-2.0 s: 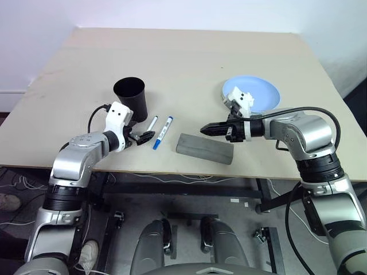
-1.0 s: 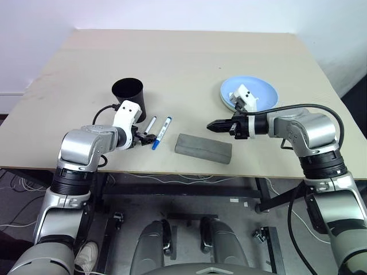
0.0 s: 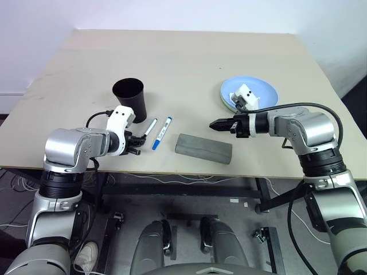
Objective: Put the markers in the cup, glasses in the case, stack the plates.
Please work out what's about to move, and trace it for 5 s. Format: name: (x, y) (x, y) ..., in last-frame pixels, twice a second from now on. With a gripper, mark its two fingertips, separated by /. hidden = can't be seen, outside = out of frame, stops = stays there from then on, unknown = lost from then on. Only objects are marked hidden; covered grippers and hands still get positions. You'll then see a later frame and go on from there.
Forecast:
white marker with black cap: (149, 129) (157, 113) (148, 84) (139, 56) (134, 34) hidden hidden hidden hidden hidden hidden
left gripper: (143, 136)/(146, 139) (147, 123)/(151, 126) (140, 97)/(144, 100) (133, 72)/(138, 74) (126, 51)/(134, 55) (128, 68)/(142, 77) (130, 85)/(150, 99) (138, 110)/(158, 120) (145, 119)/(163, 127) (150, 124)/(167, 132) (156, 129)/(173, 137)
right gripper: (209, 126)/(210, 124) (207, 127)/(208, 125) (207, 125)/(208, 123) (207, 124)/(208, 122) (206, 123)/(208, 121) (207, 122)/(208, 121) (208, 122)/(209, 120) (216, 108)/(219, 103) (220, 109)/(228, 94) stops

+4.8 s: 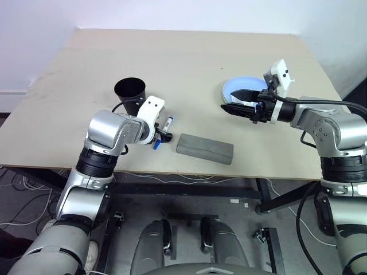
white marker with blue cap: (162, 133) (162, 133) (162, 133) (166, 127) (175, 96) (163, 51) (131, 39) (114, 54) (114, 59) (127, 82) (135, 98)
left gripper: (155, 128)/(173, 136) (157, 130)/(174, 137) (157, 133)/(167, 137) (160, 129)/(165, 132) (167, 101)/(172, 106) (155, 61)/(162, 66) (127, 51)/(135, 55) (112, 64)/(119, 66) (112, 68)/(119, 70) (115, 66)/(129, 71) (115, 63)/(138, 73)
right gripper: (220, 106)/(231, 93) (221, 107)/(231, 95) (220, 109)/(230, 97) (219, 110)/(229, 98) (218, 109)/(228, 97) (215, 109)/(224, 95) (214, 108)/(221, 93) (214, 105)/(222, 91) stops

